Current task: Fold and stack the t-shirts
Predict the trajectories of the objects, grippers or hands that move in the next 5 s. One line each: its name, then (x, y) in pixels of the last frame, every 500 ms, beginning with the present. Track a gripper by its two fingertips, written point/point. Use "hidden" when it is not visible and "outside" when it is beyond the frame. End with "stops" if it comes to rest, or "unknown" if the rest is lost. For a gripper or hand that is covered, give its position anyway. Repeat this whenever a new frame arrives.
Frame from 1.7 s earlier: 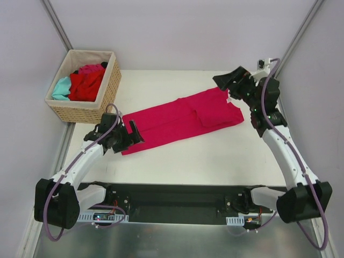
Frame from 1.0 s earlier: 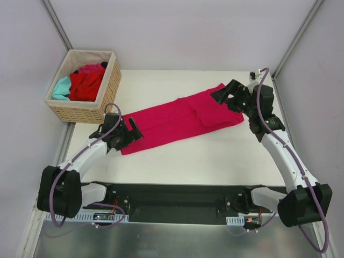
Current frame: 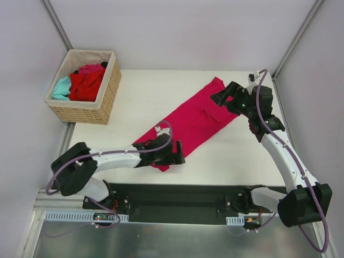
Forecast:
crimson t-shirt: (188, 124) (193, 129) (195, 131) (195, 131) (194, 130) (191, 124) (187, 125) stops
robot's left gripper: (168, 163)/(184, 162) (189, 172)/(205, 181) (166, 122)/(184, 128) (146, 127)/(165, 130) (142, 130)/(160, 131) (138, 130)/(156, 130) (139, 132)/(156, 131) (147, 130)/(164, 128) (156, 142)/(171, 140) (156, 145)/(170, 144) (156, 146)/(170, 144)
robot's right gripper: (211, 96)/(224, 103) (213, 98)/(226, 105) (207, 85)/(218, 93) (216, 85)/(225, 95) (213, 90)/(222, 100) (201, 80)/(210, 89) (187, 76)/(195, 85) (201, 68)/(213, 75) (194, 139)/(208, 142) (186, 155)/(200, 156) (184, 166)/(199, 167)

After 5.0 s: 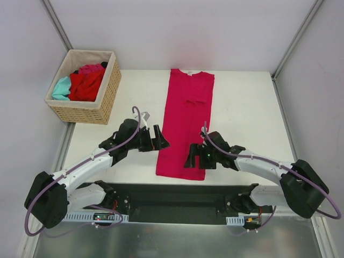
robot's left gripper: (156, 146)/(170, 144) (155, 146)/(169, 144) (157, 152)/(170, 151) (153, 165)/(165, 163) (163, 175)/(173, 172) (160, 181)/(169, 178) (164, 179)/(171, 176) (165, 179)/(169, 177) stops
robot's right gripper: (184, 166)/(199, 167) (190, 168)/(204, 169) (192, 159)/(209, 159) (206, 165)/(222, 164) (204, 174)/(220, 175) (201, 173)/(217, 174) (202, 174)/(214, 176) (204, 177)/(215, 178) (204, 177)/(215, 179) (203, 177)/(211, 178) (208, 179)/(208, 179)

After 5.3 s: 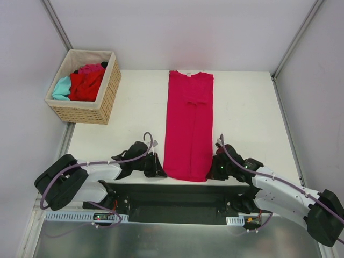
crimson t-shirt: (190, 126) (190, 120) (190, 112) (190, 109) (190, 107) (190, 105) stops
robot's left gripper: (167, 175)/(167, 175) (173, 159)/(173, 159) (172, 133)/(172, 133) (176, 124)/(177, 124) (175, 103)/(175, 103) (178, 111)/(178, 111) (175, 110)/(175, 110) (165, 110)/(178, 105) (170, 120)/(182, 116) (162, 136)/(175, 131) (165, 132)/(177, 126)
robot's right gripper: (207, 177)/(207, 177) (205, 160)/(205, 160) (213, 138)/(213, 138) (211, 120)/(211, 120) (211, 110)/(211, 110) (211, 111)/(211, 111) (205, 103)/(217, 108) (203, 99)/(218, 104) (202, 123)/(217, 128) (210, 128)/(225, 134) (212, 129)/(226, 136)

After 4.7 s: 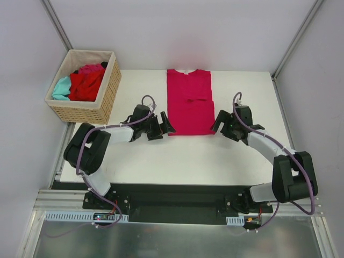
crimson t-shirt: (190, 103) (190, 103) (190, 103) (191, 103) (191, 103) (190, 104) (190, 104) (190, 104) (188, 115) (186, 129) (186, 132)
robot's left gripper: (163, 136)/(175, 131) (167, 131)/(178, 126) (169, 134)/(173, 131) (172, 133)/(174, 132) (174, 131)/(174, 131) (171, 132)/(172, 132) (170, 132)/(170, 132) (170, 132)/(170, 132) (166, 137)/(166, 136) (162, 159)/(162, 159) (163, 161)/(163, 161)
robot's right gripper: (211, 128)/(226, 135) (212, 129)/(226, 136) (212, 130)/(226, 138) (211, 131)/(225, 138) (211, 132)/(225, 139) (210, 124)/(220, 131) (206, 127)/(213, 132) (208, 133)/(209, 133) (205, 138)/(206, 138) (203, 161)/(203, 161) (210, 165)/(210, 165)

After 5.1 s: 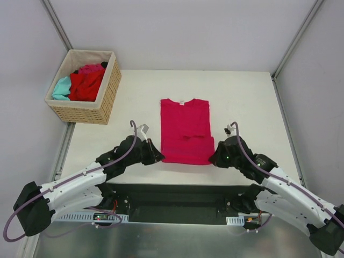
crimson t-shirt: (187, 132) (186, 123) (186, 123) (186, 122) (186, 118) (185, 118) (185, 118) (184, 118) (188, 116) (200, 108) (215, 102)
robot's left gripper: (164, 156)/(164, 156) (164, 133)/(164, 133) (162, 126)/(162, 126) (164, 113)/(164, 113) (164, 110)/(164, 110) (150, 106)/(164, 98) (172, 115)/(186, 110) (158, 123)/(174, 117) (146, 121)/(161, 114) (139, 123)/(155, 116) (138, 123)/(153, 116)
robot's right gripper: (211, 159)/(211, 159) (211, 139)/(211, 139) (210, 123)/(210, 123) (207, 114)/(207, 114) (204, 108)/(205, 109) (201, 101)/(215, 106) (193, 99)/(208, 103) (182, 112)/(196, 116) (185, 110)/(199, 114) (200, 94)/(213, 101) (217, 90)/(229, 99)

